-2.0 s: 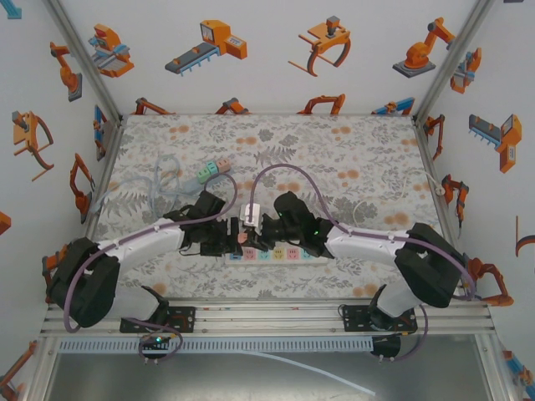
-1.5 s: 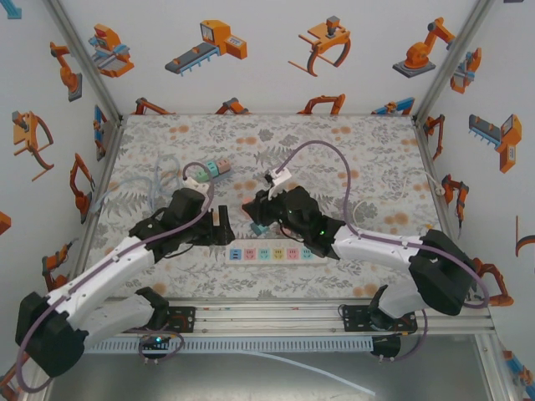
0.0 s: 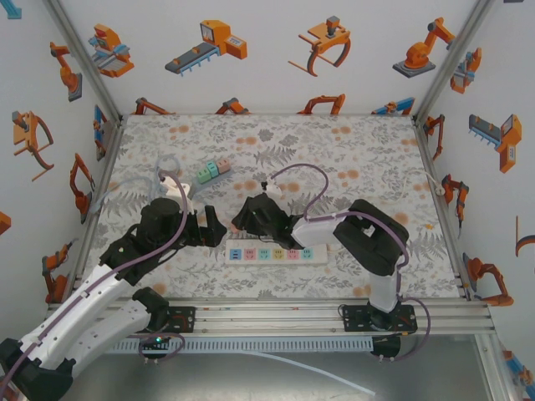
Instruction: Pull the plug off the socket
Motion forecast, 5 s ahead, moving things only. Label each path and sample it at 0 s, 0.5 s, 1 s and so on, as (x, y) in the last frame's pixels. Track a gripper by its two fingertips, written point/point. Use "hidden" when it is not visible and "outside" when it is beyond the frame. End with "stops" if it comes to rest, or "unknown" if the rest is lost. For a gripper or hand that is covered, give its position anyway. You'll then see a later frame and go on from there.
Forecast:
blue power strip: (206, 179) (206, 179) (206, 179) (207, 179) (209, 181) (223, 187) (251, 195) (269, 200) stops
green plug: (203, 175) (203, 175) hidden (203, 176) (206, 178) (220, 183) (248, 191) (264, 196) stops
teal USB plug: (212, 170) (212, 170) (212, 170) (212, 170) hidden hidden hidden hidden (277, 195) stops
brownish pink plug: (223, 165) (223, 165) (223, 165) (223, 165) (223, 165) hidden hidden hidden (288, 195) stops
robot's left gripper: (194, 210)/(222, 215) (190, 211)/(219, 214) (182, 166)/(212, 167) (204, 148)/(227, 159) (217, 163)/(226, 169) (245, 172)/(252, 180) (286, 189)/(287, 200) (288, 187)/(292, 203) (232, 136)/(246, 142) (224, 175)/(235, 171) (234, 185)/(247, 180)
robot's right gripper: (239, 208)/(249, 212) (248, 201)/(260, 203) (265, 186)/(295, 171) (274, 192)/(303, 175) (276, 194)/(306, 177) (285, 187)/(317, 173) (305, 191)/(338, 179) (313, 187)/(346, 177) (301, 185)/(324, 163) (285, 195)/(290, 173) (280, 195)/(283, 180)

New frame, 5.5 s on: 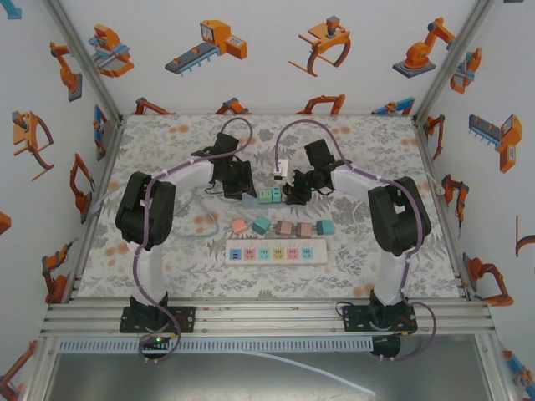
brownish pink plug: (288, 195) (288, 195) (288, 195) (288, 195) (288, 195) (288, 194) (282, 170) (293, 155) (321, 152) (330, 183) (321, 200)
robot's left gripper: (244, 187)/(255, 184) (244, 186)/(256, 186) (244, 187)/(255, 186) (244, 188)/(255, 188) (245, 188)/(256, 189) (245, 188)/(256, 189) (245, 188)/(256, 189) (245, 189)/(259, 189) (240, 193)/(257, 191) (245, 184)/(265, 187) (255, 177)/(272, 189)
robot's right gripper: (278, 197)/(279, 189) (278, 197)/(279, 189) (278, 197)/(278, 189) (277, 197)/(278, 189) (276, 195)/(278, 188) (277, 194)/(278, 186) (275, 167)/(275, 158) (285, 150)/(290, 143) (326, 134)/(334, 136) (337, 166)/(344, 171) (327, 186)/(333, 191)

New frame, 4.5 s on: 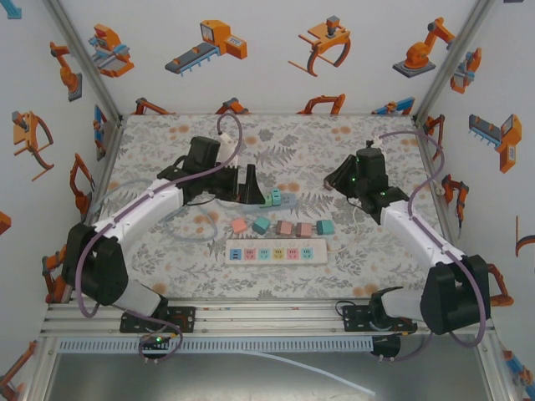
brownish pink plug: (330, 183) (321, 200) (320, 205) (323, 209) stops
robot's left gripper: (245, 184)/(265, 187) (255, 177)/(272, 189) (256, 179)/(272, 192) (256, 180)/(273, 192) (238, 178)/(262, 187) (231, 181)/(253, 181) (233, 187)/(251, 187) (235, 193)/(252, 193) (237, 194)/(254, 194) (241, 194)/(256, 193) (242, 195)/(257, 194)
robot's right gripper: (337, 166)/(344, 171) (327, 185)/(333, 191) (323, 192)/(329, 197) (329, 194)/(338, 203) (330, 177)/(343, 181) (285, 185)/(289, 170) (272, 206)/(269, 185) (267, 202)/(265, 189) (266, 201)/(265, 190) stops

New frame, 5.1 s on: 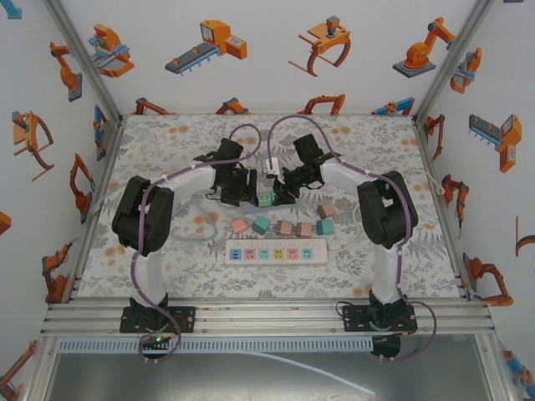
teal USB plug: (275, 197) (275, 187) (280, 165) (291, 144) (312, 159) (313, 191) (308, 207) (305, 217) stops
robot's left gripper: (242, 195)/(257, 195) (243, 194)/(257, 195) (243, 194)/(258, 195) (240, 191)/(258, 192) (232, 174)/(252, 176) (242, 166)/(261, 181) (243, 168)/(261, 190) (243, 169)/(261, 191) (243, 169)/(261, 191) (243, 170)/(262, 191) (233, 169)/(257, 185)
robot's right gripper: (265, 198)/(264, 187) (266, 196)/(265, 185) (264, 161)/(264, 148) (286, 129)/(296, 124) (319, 141)/(330, 146) (323, 188)/(329, 199) (316, 204)/(321, 215) (317, 206)/(321, 217) (315, 204)/(320, 216) (318, 203)/(323, 217) (327, 178)/(336, 189)

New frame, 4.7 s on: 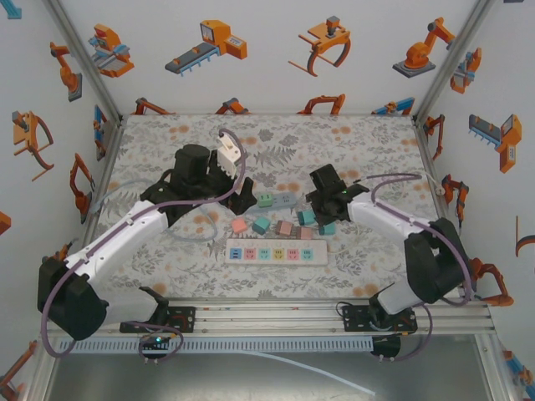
green plug: (265, 200) (265, 200) (265, 200) (265, 200) (265, 200) (265, 200) (264, 200) (264, 200) (264, 200) (262, 193) (261, 175)
robot's left gripper: (240, 169)/(260, 189) (225, 169)/(249, 177) (222, 178)/(245, 179) (227, 187)/(248, 185) (233, 193)/(250, 191) (235, 195)/(250, 193) (238, 195)/(253, 194) stops
robot's right gripper: (322, 197)/(328, 210) (306, 160)/(320, 164) (263, 183)/(271, 165) (259, 199)/(258, 183) (257, 202)/(256, 193) (256, 200)/(256, 192) (256, 198)/(255, 191) (256, 198)/(255, 190) (255, 197)/(255, 190) (255, 196)/(255, 188) (252, 174)/(252, 165)

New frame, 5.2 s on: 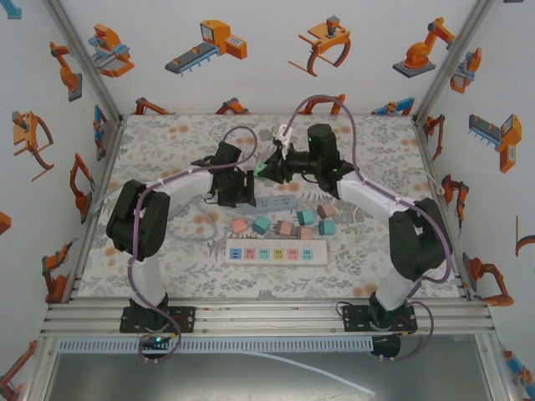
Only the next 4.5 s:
green plug: (262, 170) (285, 162) (284, 181) (284, 200) (284, 216) stops
robot's left gripper: (238, 194)/(255, 193) (236, 170)/(254, 171) (235, 173)/(255, 190) (235, 175)/(254, 195) (237, 176)/(256, 196) (237, 176)/(256, 196) (236, 175)/(256, 195) (212, 173)/(238, 188) (166, 184)/(198, 187) (146, 197)/(175, 193)
robot's right gripper: (256, 163)/(259, 156) (292, 143)/(299, 144) (298, 182)/(304, 187) (290, 195)/(296, 200) (289, 201)/(295, 205) (288, 199)/(298, 206) (293, 193)/(304, 200) (308, 170)/(332, 170) (363, 174)/(393, 178) (366, 189)/(395, 194)

